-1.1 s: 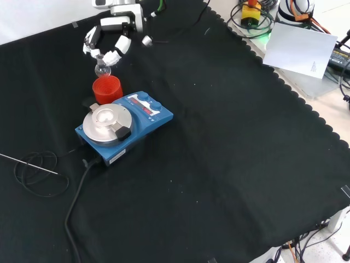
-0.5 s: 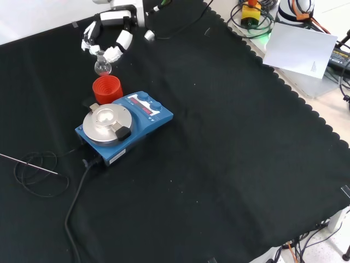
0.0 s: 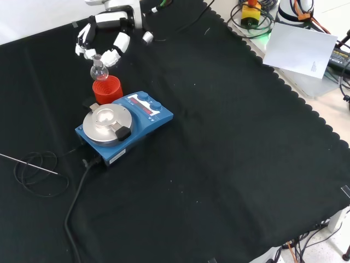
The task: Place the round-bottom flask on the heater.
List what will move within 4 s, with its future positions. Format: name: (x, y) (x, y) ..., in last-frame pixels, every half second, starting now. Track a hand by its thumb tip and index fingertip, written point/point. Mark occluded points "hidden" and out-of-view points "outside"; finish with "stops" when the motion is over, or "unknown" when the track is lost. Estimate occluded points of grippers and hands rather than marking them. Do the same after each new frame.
clear round-bottom flask: (99, 70) (100, 81) (100, 93) (101, 103) (102, 106) (102, 109) (103, 111) stops
white robot hand: (94, 55)/(103, 61) (94, 68)/(103, 73) (94, 80)/(104, 85) (94, 91)/(104, 96) (94, 94)/(104, 99) (95, 98)/(104, 101) (94, 98)/(105, 102) (93, 94)/(106, 98) (91, 91)/(107, 95)

